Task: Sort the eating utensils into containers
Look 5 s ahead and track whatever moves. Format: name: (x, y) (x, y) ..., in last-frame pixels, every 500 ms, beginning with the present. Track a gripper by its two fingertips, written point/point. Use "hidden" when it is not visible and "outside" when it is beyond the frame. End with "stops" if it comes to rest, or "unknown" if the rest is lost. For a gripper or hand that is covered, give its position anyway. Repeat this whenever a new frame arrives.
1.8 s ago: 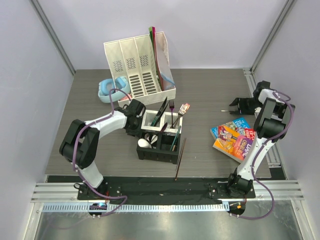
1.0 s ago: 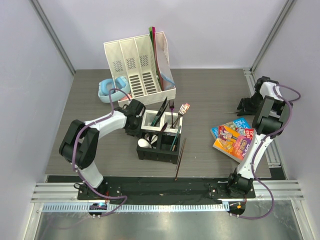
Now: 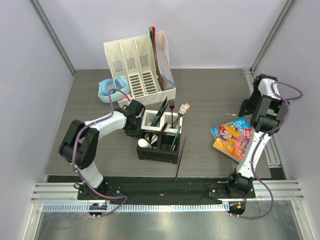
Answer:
silver chopstick: (242, 116) (242, 117) (242, 117) (231, 110) (225, 102) (222, 95) (209, 94) (193, 103) (184, 117) (178, 120) (175, 125)
robot's right gripper: (240, 117)/(240, 117) (239, 117)/(240, 120) (239, 117)/(239, 117) (229, 107)/(229, 107) (222, 101)/(222, 101) (219, 95)/(219, 95) (203, 93)/(203, 93) (199, 102)/(199, 102) (186, 118)/(186, 118) (179, 118)/(179, 118) (174, 121)/(174, 121)

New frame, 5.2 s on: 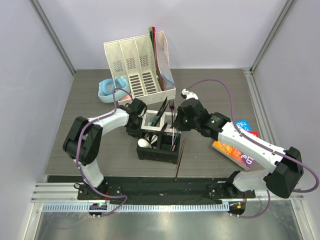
silver chopstick: (174, 128) (174, 131) (172, 131) (172, 132) (172, 132) (173, 133) (175, 133) stops
robot's right gripper: (174, 125)/(174, 125) (175, 128)/(179, 127) (174, 128)/(178, 128) (172, 137)/(176, 137) (170, 143)/(173, 142) (167, 146)/(171, 146) (165, 146)/(168, 145) (170, 131)/(175, 130) (179, 121)/(185, 121) (177, 123)/(184, 123) (176, 122)/(176, 122)

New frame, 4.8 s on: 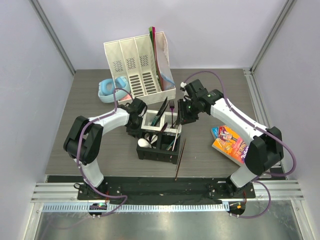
silver chopstick: (177, 134) (175, 131) (178, 128) (179, 126) (180, 122) (180, 123) stops
black utensil caddy: (158, 148) (160, 147) (161, 146) (163, 145) (165, 143) stops
robot's left gripper: (136, 136)/(138, 137) (136, 136)/(138, 137) (136, 135)/(139, 136) (137, 135)/(139, 135) (138, 134)/(140, 134) (138, 134)/(140, 134) (138, 134)/(140, 134) (138, 134)/(140, 134) (134, 128)/(137, 128) (158, 129)/(158, 129) (167, 137)/(167, 137)
robot's right gripper: (177, 124)/(181, 124) (175, 121)/(176, 121) (179, 119)/(179, 119) (179, 117)/(179, 117) (180, 114)/(180, 114) (178, 115)/(178, 115) stops

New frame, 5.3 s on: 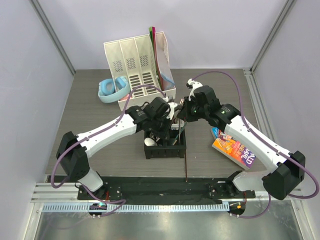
silver chopstick: (180, 125) (180, 124) (180, 123) (181, 121) (181, 119) (181, 118) (180, 115) (179, 112) (176, 111) (175, 112) (174, 115)
black utensil caddy: (165, 143) (165, 143) (164, 143) (164, 142) (163, 141) (163, 141) (162, 140) (161, 139) (159, 138) (157, 138) (155, 139)
white utensil caddy: (164, 119) (164, 119) (163, 119) (162, 118) (160, 117) (159, 117) (157, 116) (153, 115) (151, 114) stops
robot's left gripper: (169, 139)/(169, 139) (171, 141)/(171, 141) (171, 141)/(171, 141) (171, 141)/(171, 141) (170, 140)/(170, 140) (171, 140)/(171, 140) (170, 137)/(170, 137) (168, 135)/(168, 135) (163, 131)/(164, 132) (155, 128)/(159, 130) (153, 130)/(156, 131)
robot's right gripper: (179, 116)/(179, 116) (180, 115)/(180, 115) (181, 114)/(181, 114) (181, 113)/(182, 113) (182, 111)/(182, 111) (182, 111)/(183, 111) (181, 108)/(182, 108) (180, 105)/(180, 105) (177, 102)/(177, 102) (176, 104)/(177, 104) (173, 109)/(173, 109)

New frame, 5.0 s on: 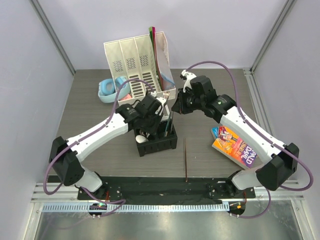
robot's left gripper: (153, 130)/(156, 131) (154, 132)/(157, 133) (154, 132)/(157, 133) (154, 132)/(157, 133) (161, 129)/(164, 131) (165, 141)/(165, 141) (171, 139)/(171, 139) stops
robot's right gripper: (173, 109)/(173, 109) (170, 112)/(171, 112) stops

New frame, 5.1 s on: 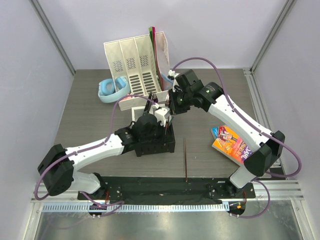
silver chopstick: (169, 115) (169, 113) (170, 112) (170, 111) (170, 111) (167, 114) (166, 116) (166, 118) (167, 120) (161, 125) (161, 124)
robot's left gripper: (172, 139)/(172, 139) (174, 138)/(174, 138) (174, 138)/(174, 138) (175, 137)/(175, 137) (175, 136)/(175, 136) (169, 138)/(169, 138) (160, 131)/(163, 133) (152, 136)/(155, 137) (156, 136)/(159, 137) (157, 136)/(159, 137) (139, 119)/(143, 120)
robot's right gripper: (169, 112)/(169, 112) (169, 111)/(169, 111) (170, 111)/(170, 111) (170, 110)/(171, 110) (171, 109)/(171, 109) (168, 111)/(168, 111) (166, 111)/(166, 111) (166, 111)/(167, 111) (171, 113)/(172, 112) stops

